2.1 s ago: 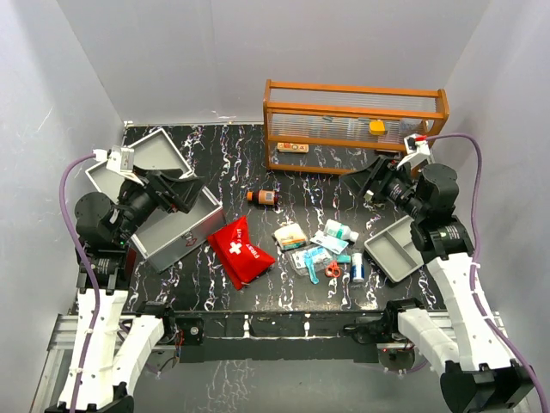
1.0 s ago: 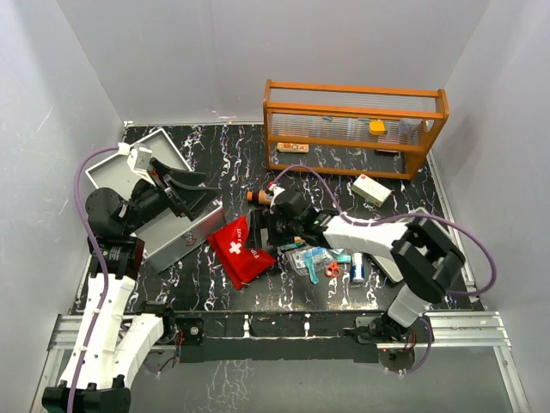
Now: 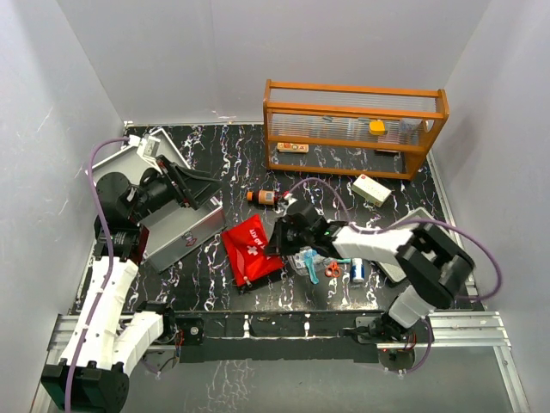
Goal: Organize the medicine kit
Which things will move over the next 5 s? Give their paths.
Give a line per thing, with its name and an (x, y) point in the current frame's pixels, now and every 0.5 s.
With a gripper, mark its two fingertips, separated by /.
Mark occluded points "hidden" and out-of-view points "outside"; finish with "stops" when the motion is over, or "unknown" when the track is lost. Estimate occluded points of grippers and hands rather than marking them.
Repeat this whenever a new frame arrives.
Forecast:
red first aid pouch: (251, 250) (275, 211) (280, 198) (270, 205) (262, 212) (254, 219) (249, 224) (247, 227) stops
robot's left gripper: (211, 173)/(224, 180) (245, 194)/(258, 193) (249, 200)/(258, 197) (251, 203)/(255, 200) (250, 200)/(250, 200) (243, 210)/(244, 210) (241, 218)/(242, 218) (234, 219)/(234, 219) (231, 215)/(232, 215) (233, 220)/(234, 220) (234, 219)/(235, 219)
robot's right gripper: (264, 252)/(265, 252) (291, 214)/(292, 214) (293, 207)/(294, 208) (284, 211)/(285, 211) (277, 212)/(291, 215) (269, 220)/(289, 221) (248, 215)/(270, 214) (258, 219)/(272, 218) (267, 231)/(278, 230) (274, 221)/(293, 220) (299, 239)/(315, 243)

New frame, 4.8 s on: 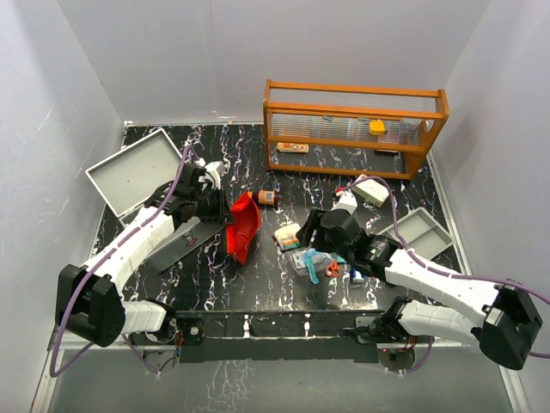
red first aid pouch: (243, 226) (245, 224) (247, 217) (248, 217) (248, 217) (249, 219) (249, 220) (250, 219) (253, 219) stops
beige bandage packet: (290, 237) (290, 237) (290, 237) (289, 237) (287, 238) (284, 238) (282, 234) (282, 214) (268, 210) (252, 213) (255, 214)
robot's left gripper: (234, 220)/(234, 220) (236, 217)/(236, 217) (239, 211)/(240, 211) (240, 212)/(241, 211) (240, 212)/(240, 212) (241, 213)/(241, 213) (241, 214)/(242, 214) (242, 213)/(243, 213) (247, 212)/(247, 212) (249, 214)/(249, 214) (252, 213)/(252, 212)
robot's right gripper: (298, 233)/(315, 236) (302, 238)/(315, 241) (298, 227)/(308, 226) (296, 239)/(300, 239) (292, 237)/(303, 237) (287, 236)/(300, 238) (292, 235)/(293, 235) (294, 216)/(295, 217) (276, 203)/(277, 203) (260, 213)/(262, 214) (259, 215)/(264, 217)

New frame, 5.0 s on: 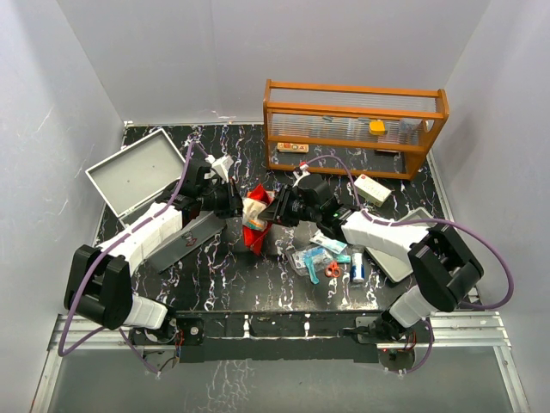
beige bandage packet: (255, 214) (256, 220) (256, 225) stops
robot's right gripper: (259, 215)/(263, 218) (260, 218)/(268, 220) (263, 215)/(271, 217) (253, 218)/(258, 219) (256, 225)/(258, 225) (264, 213)/(269, 213) (310, 228)/(326, 227) (322, 244)/(335, 238) (323, 250)/(335, 243) (328, 246)/(329, 244) (321, 239)/(322, 238)

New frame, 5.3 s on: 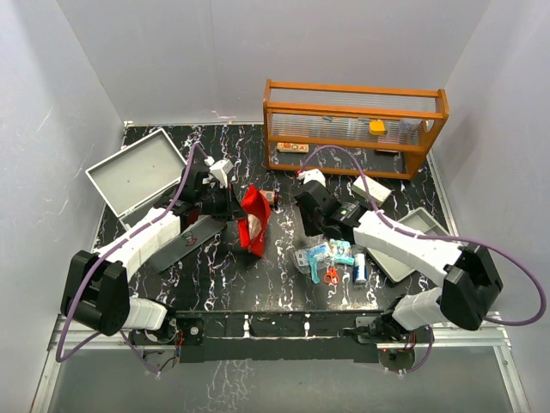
white and blue sachet: (315, 232) (277, 196) (263, 206) (266, 211) (263, 217) (260, 223) hidden (260, 228) stops
robot's right gripper: (307, 226)/(310, 225) (276, 200)/(278, 200) (263, 209)/(265, 209) (266, 214)/(268, 214) (263, 221)/(264, 221) (253, 226)/(255, 226) (255, 230)/(257, 230) (252, 230)/(260, 231) (255, 220)/(265, 220) (289, 224)/(305, 226) (313, 258)/(323, 258)

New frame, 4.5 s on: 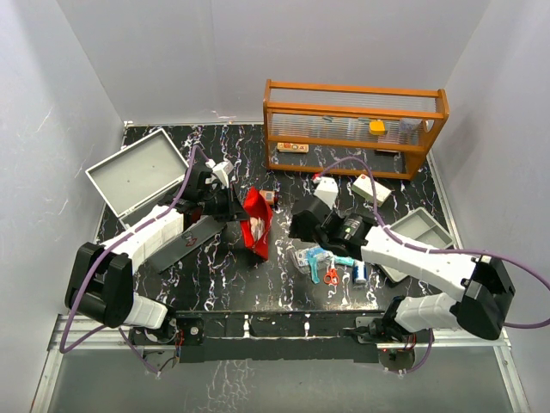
blue plastic tweezers: (314, 268) (314, 268) (314, 269) (314, 270) (307, 260) (276, 223) (264, 218) (263, 221) (262, 224) hidden hidden
robot's right gripper: (291, 227)/(307, 229) (313, 258)/(323, 259) (309, 263)/(318, 263) (312, 266)/(318, 266) (311, 258)/(316, 258) (275, 212)/(280, 212) (261, 205)/(266, 205) (260, 204)/(269, 203) (263, 201)/(276, 200) (318, 247)/(332, 249) (329, 271)/(344, 272)

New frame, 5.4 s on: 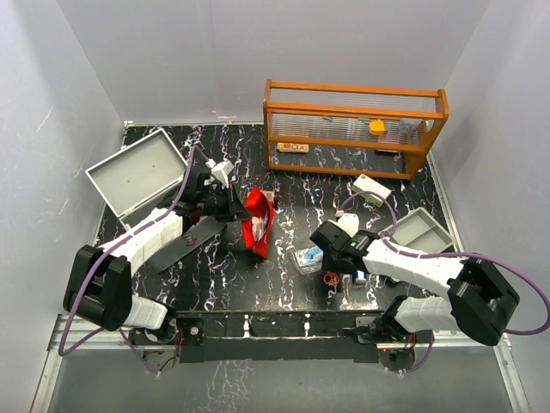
orange-handled scissors: (331, 274) (334, 276) (333, 276) (327, 253) (292, 227) (267, 218) (258, 218) (260, 226) (260, 230) stops
robot's right gripper: (329, 266)/(340, 267) (331, 270)/(339, 271) (332, 271)/(336, 271) (335, 255)/(339, 256) (291, 216)/(295, 217) (253, 205)/(257, 206) (256, 210)/(260, 211) (260, 214)/(267, 215) (260, 214)/(270, 215) (259, 215)/(267, 215) (296, 223)/(309, 224)

